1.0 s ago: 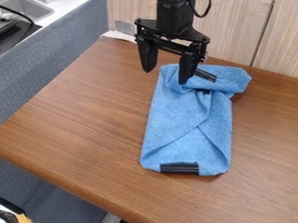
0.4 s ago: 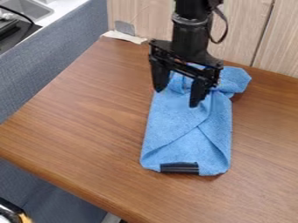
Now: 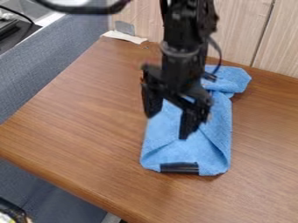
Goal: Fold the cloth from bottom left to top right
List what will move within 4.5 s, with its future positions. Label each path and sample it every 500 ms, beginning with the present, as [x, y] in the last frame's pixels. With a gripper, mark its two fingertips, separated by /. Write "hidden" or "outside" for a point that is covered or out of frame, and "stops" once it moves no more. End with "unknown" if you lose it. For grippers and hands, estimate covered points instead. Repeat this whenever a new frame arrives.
blue cloth: [191, 119] [191, 119] [191, 119] [193, 120] [197, 121] [199, 109] [202, 97] [201, 90] [199, 89] [191, 88]
black robot gripper: [150, 117]/[183, 139] [164, 156]/[188, 188] [175, 169]/[195, 198] [179, 171]/[187, 180] [184, 172]/[189, 177] [193, 130]/[198, 135] [203, 89]/[207, 92] [200, 76]/[206, 80] [198, 83]/[206, 87] [189, 81]/[209, 92]

